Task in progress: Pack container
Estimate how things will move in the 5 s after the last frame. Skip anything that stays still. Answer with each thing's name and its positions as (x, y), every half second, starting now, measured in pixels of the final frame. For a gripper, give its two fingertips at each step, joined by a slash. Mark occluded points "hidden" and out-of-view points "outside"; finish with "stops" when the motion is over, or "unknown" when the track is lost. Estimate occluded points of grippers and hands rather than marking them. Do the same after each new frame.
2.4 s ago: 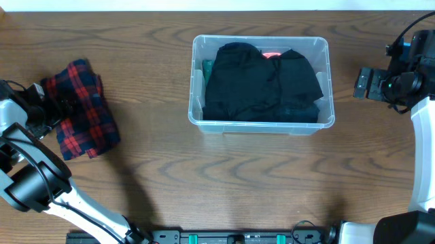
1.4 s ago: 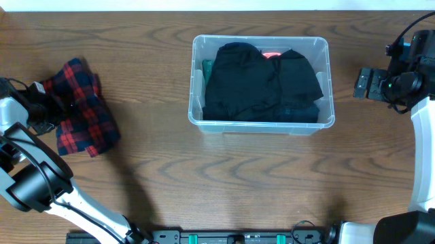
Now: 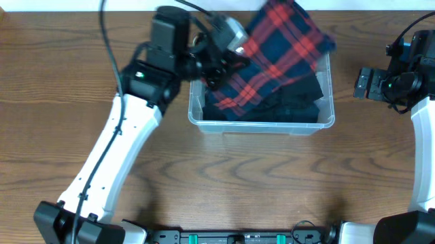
red and navy plaid garment: (273, 60) (271, 75) (271, 79) (272, 79) (273, 81) (272, 82) (272, 82) (271, 81) (271, 82) stops
robot's left gripper: (245, 55)/(247, 58) (255, 68)/(256, 71) (257, 79)/(258, 82) (257, 73)/(260, 89) (248, 38)/(265, 70) (254, 49)/(258, 54) (253, 67)/(256, 70) (250, 57)/(254, 60) (270, 58)/(274, 61) (265, 82)/(267, 84) (264, 85)/(265, 86)

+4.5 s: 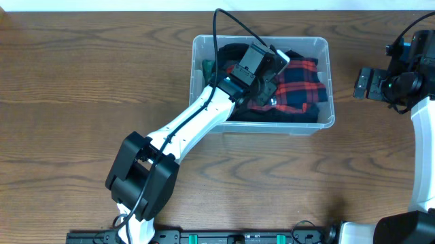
robot's left gripper: (265, 82)/(267, 84) (264, 85)/(265, 86) (250, 63)/(254, 66) (159, 37)/(174, 40) (117, 50)/(153, 52) stops
robot's right gripper: (357, 84)/(396, 91) (357, 84)/(396, 91) (357, 84)/(396, 91) (357, 84)/(396, 91) (357, 84)/(396, 91) (357, 84)/(396, 91) (344, 83)/(383, 88) (288, 92)/(327, 78) (301, 99)/(343, 85) (307, 125)/(346, 114) (310, 133)/(348, 125)

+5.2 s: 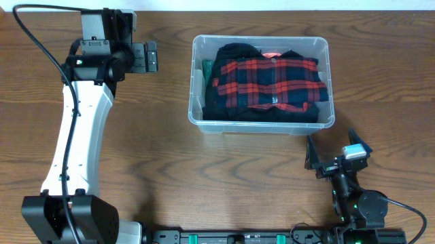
robot's left gripper: (117, 51)/(153, 53) (117, 51)/(153, 53) (117, 51)/(153, 53) (117, 51)/(153, 53) (118, 66)/(154, 68) (116, 98)/(153, 99) (125, 134)/(159, 135) (128, 144)/(161, 146) (125, 141)/(159, 142) (119, 137)/(155, 138) (119, 137)/(155, 138)

